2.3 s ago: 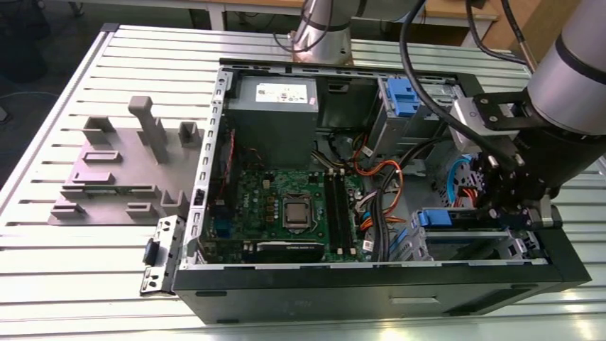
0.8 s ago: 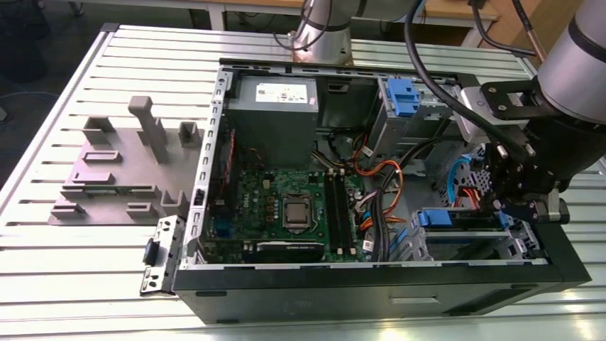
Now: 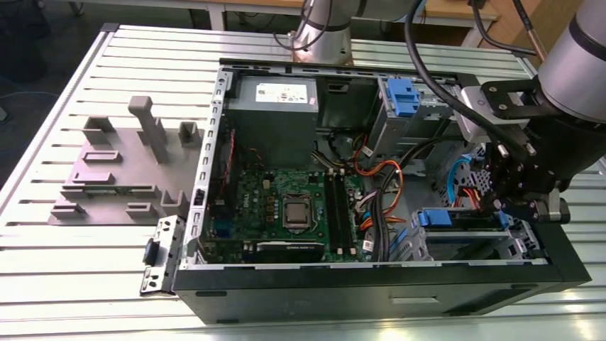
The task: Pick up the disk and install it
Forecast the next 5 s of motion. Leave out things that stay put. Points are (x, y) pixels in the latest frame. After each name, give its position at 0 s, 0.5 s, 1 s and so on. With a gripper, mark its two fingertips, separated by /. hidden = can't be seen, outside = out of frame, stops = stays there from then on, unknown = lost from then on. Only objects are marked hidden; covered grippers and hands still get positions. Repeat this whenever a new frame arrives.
gripper: (490, 207)/(490, 208) (490, 207)/(490, 208) (486, 207)/(486, 208) (483, 208)/(483, 208) (481, 207)/(481, 208) (474, 207)/(474, 208) (475, 206)/(475, 206) (478, 202)/(478, 203) (481, 199)/(481, 199) stops

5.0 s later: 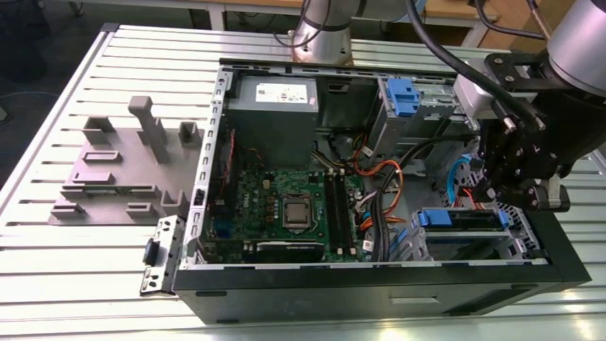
gripper: (481, 198)/(482, 198) (481, 198)/(482, 198) (480, 197)/(480, 198) (478, 196)/(479, 197) (478, 192)/(478, 193) (477, 188)/(477, 189) (475, 183)/(475, 184) (475, 180)/(475, 181) (477, 175)/(477, 176) (478, 168)/(478, 168) (473, 158)/(474, 158)

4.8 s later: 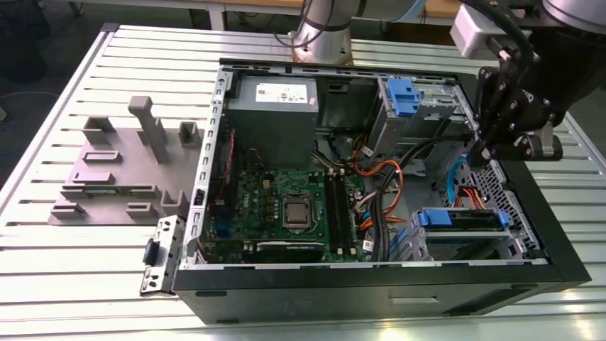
gripper: (475, 162)/(475, 162) (472, 154)/(472, 155) (474, 155)/(474, 155) (475, 157)/(475, 157) (473, 158)/(477, 166) (471, 160)/(478, 172) (471, 165)/(478, 177) (473, 173)/(477, 179) (474, 176)/(477, 180) (473, 176)/(475, 180) (470, 178)/(472, 181)

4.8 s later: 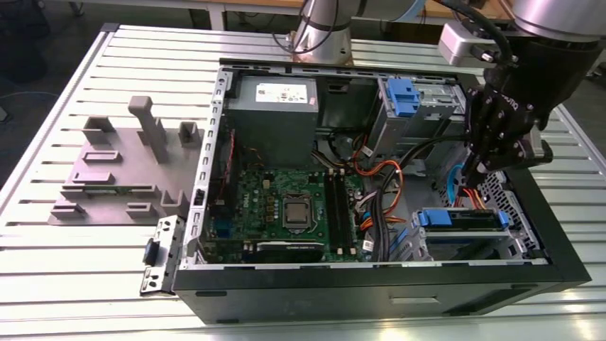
gripper: (470, 177)/(472, 181) (469, 179)/(471, 183) (469, 179)/(471, 184) (466, 179)/(470, 188) (463, 182)/(467, 189) (464, 184)/(466, 188) stops

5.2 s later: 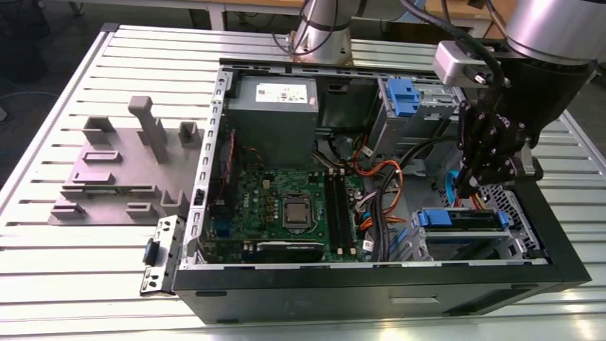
gripper: (463, 190)/(465, 193) (462, 191)/(464, 195) (459, 184)/(461, 188) (460, 187)/(462, 191) (463, 194)/(465, 198) (465, 199)/(467, 203) (467, 204)/(469, 208) stops

